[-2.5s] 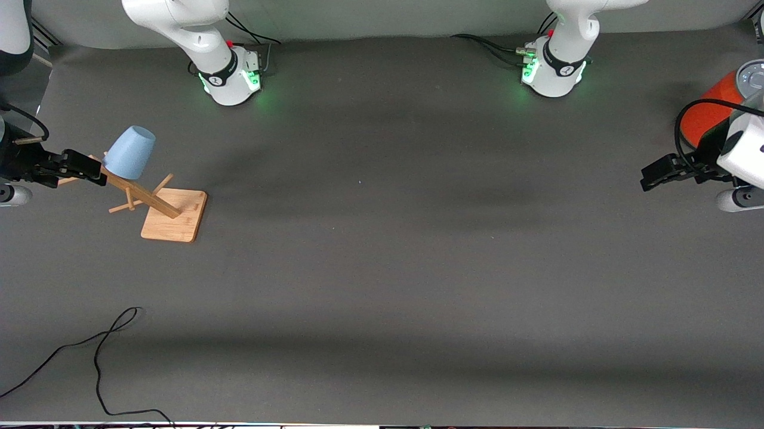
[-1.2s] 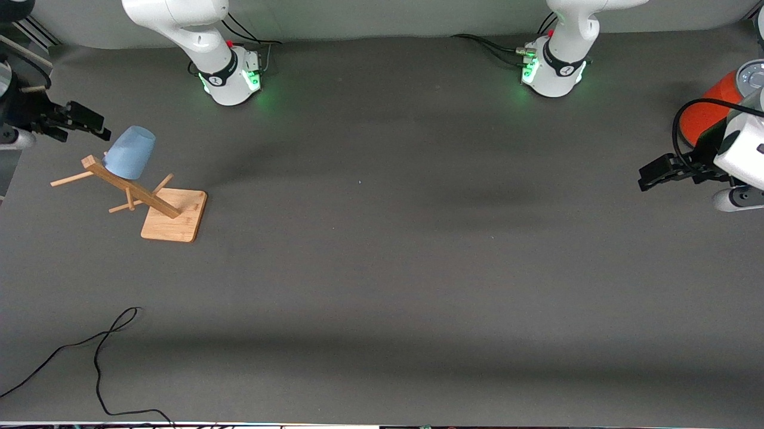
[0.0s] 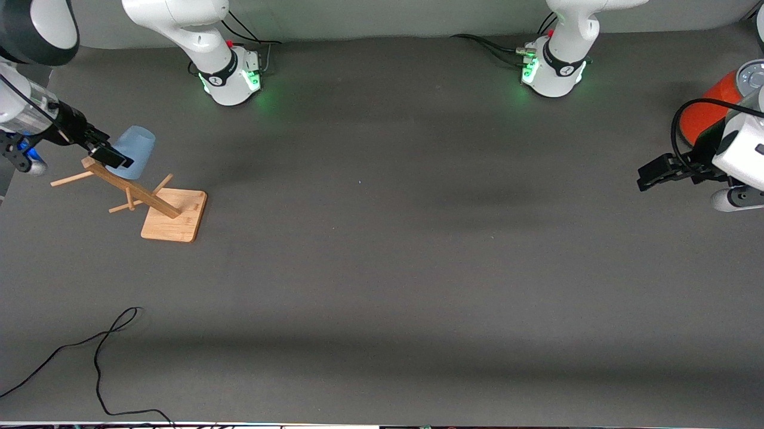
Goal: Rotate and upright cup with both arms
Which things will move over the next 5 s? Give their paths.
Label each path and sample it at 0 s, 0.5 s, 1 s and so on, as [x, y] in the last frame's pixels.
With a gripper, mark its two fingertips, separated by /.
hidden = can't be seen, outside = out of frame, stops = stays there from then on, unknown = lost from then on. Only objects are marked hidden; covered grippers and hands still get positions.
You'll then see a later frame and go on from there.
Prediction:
light blue cup: [129, 153] [130, 149] [131, 146] [140, 136] [202, 106] [307, 110] [377, 146] [427, 174] [431, 186] [433, 192] [434, 193]
robot's right gripper: [106, 140]/[128, 163] [120, 147]/[141, 169] [123, 150]/[141, 168] [129, 132]/[146, 152] [196, 100]/[212, 123] [300, 101]/[312, 129] [384, 137]/[391, 166] [424, 166]/[426, 191] [425, 181]/[426, 203] stops

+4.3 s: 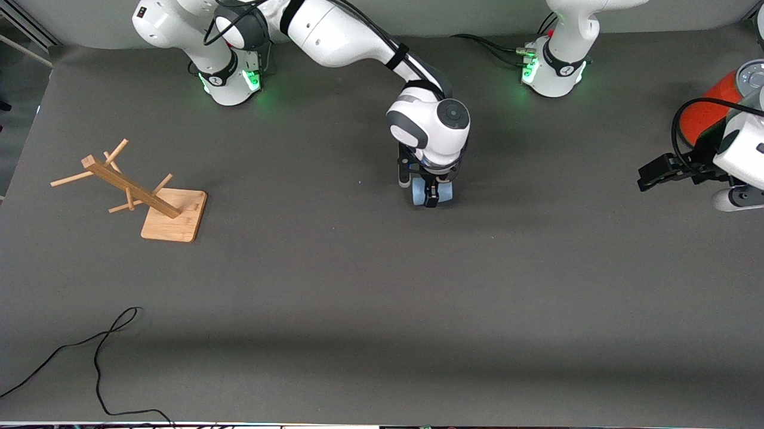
robot's left gripper: [643, 187]/[692, 180] [643, 187]/[692, 180] [643, 187]/[692, 180] [642, 187]/[692, 180] [600, 184]/[648, 177] [491, 176]/[536, 166] [397, 174]/[436, 164] [392, 188]/[421, 183] [408, 187]/[428, 190] [420, 191]/[437, 196] [431, 196]/[436, 198]
robot's right gripper: [425, 181]/[426, 204] [425, 180]/[426, 207] [430, 170]/[432, 199] [397, 137]/[403, 171] [274, 141]/[295, 179] [144, 159]/[178, 188] [65, 176]/[104, 191] [51, 187]/[95, 190] stops

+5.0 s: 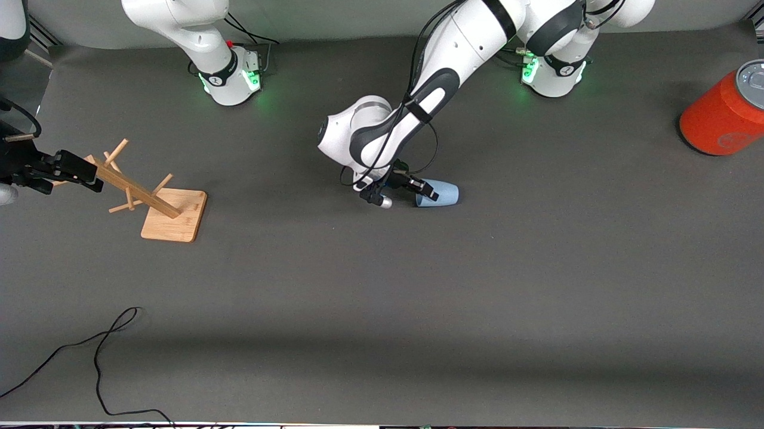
light blue cup: [437, 193] [438, 195] [470, 186] [504, 176] [456, 200] [427, 218] [421, 222] stops
robot's left gripper: [430, 195]/[437, 198] [439, 199]/[440, 199] [481, 176]/[484, 175] [526, 176]/[529, 175] [461, 199]/[464, 198] [435, 219]/[437, 218] [431, 221]/[433, 220] [423, 228]/[443, 217] [476, 231]/[512, 211] [612, 222]/[658, 207] [663, 193]/[713, 182]

